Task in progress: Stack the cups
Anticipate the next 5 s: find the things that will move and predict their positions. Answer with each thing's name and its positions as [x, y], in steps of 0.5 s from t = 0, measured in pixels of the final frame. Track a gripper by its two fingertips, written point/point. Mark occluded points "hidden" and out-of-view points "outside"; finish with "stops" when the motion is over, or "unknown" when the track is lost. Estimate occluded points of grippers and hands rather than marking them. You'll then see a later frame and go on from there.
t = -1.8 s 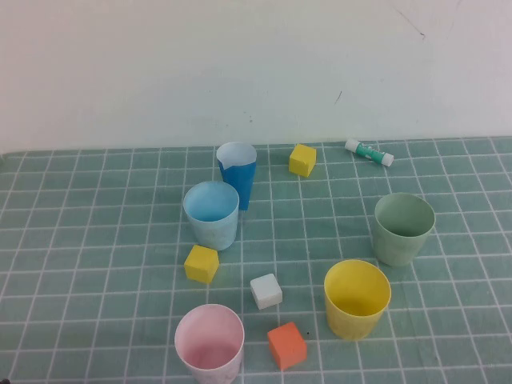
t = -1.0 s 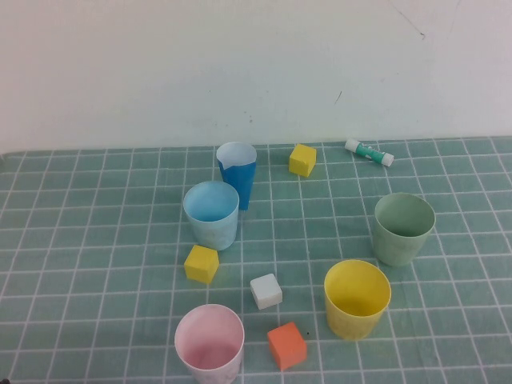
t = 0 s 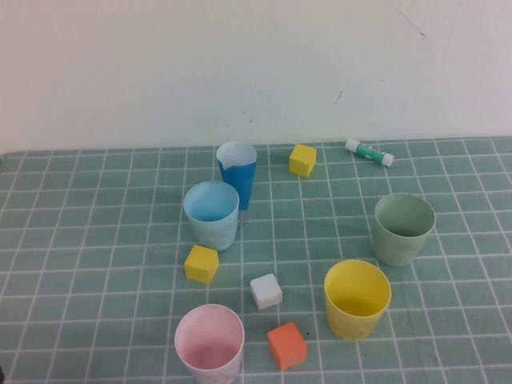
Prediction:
light blue cup: [211, 215] [211, 215] [211, 215] [211, 215] [211, 215] [211, 215] [211, 215] [211, 215] [211, 215] [207, 220] [196, 261]
robot's left gripper: outside outside outside outside outside [1, 260]/[1, 260] [85, 198]/[118, 199] [150, 168]/[184, 169] [182, 202]/[210, 210] [196, 180]/[197, 180] [160, 153]/[161, 153]
robot's right gripper: outside outside outside outside outside [449, 256]/[449, 256] [457, 293]/[457, 293] [458, 290]/[458, 290] stops

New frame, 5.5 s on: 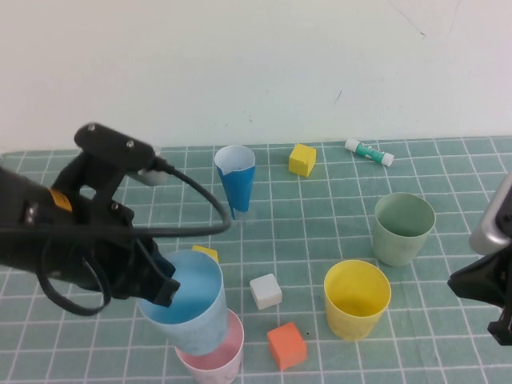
light blue cup: [186, 302] [198, 325] [208, 333] stops
green cup: [403, 229] [403, 229] [403, 229] [404, 229] [408, 214] [401, 220] [375, 274] [361, 290] [351, 278] [301, 261] [220, 276]
yellow cup: [357, 299] [357, 299] [357, 299] [357, 299] [357, 299] [357, 299] [358, 299] [359, 300] [348, 287] [295, 272] [216, 289]
robot's left gripper: [164, 273]/[165, 274] [178, 283]/[179, 284] [172, 263]/[191, 272] [133, 160]/[133, 160] [110, 188]/[111, 188] [111, 183]/[111, 183] [111, 183]/[111, 183] [125, 198]/[125, 198] [136, 255]/[136, 255] [113, 242]/[113, 242] [43, 240]/[44, 240]
robot's right gripper: [456, 287]/[456, 287] [457, 274]/[457, 274] [446, 238]/[458, 222] [415, 201]/[433, 177] [417, 224]/[419, 220] [418, 182]/[419, 181] [381, 242]/[381, 240] [366, 267]/[373, 248] [354, 292]/[360, 279] [295, 222]/[295, 219] [217, 256]/[218, 252]

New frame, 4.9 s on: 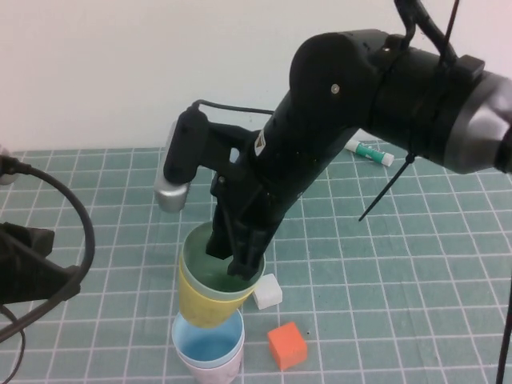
light blue cup: [208, 335] [218, 333] [211, 335] [206, 336] stops
green cup: [219, 268] [222, 310] [210, 317] [203, 322] stops
yellow cup: [215, 281] [220, 322] [211, 327] [205, 330] stops
robot's left gripper: [46, 240]/[46, 240] [43, 241]/[43, 241] [31, 209]/[31, 209] outside outside outside outside outside outside outside outside
robot's right gripper: [217, 250]/[217, 246] [219, 289]/[220, 282] [205, 270]/[207, 261] [335, 96]/[335, 96] [491, 240]/[491, 240] outside outside stops

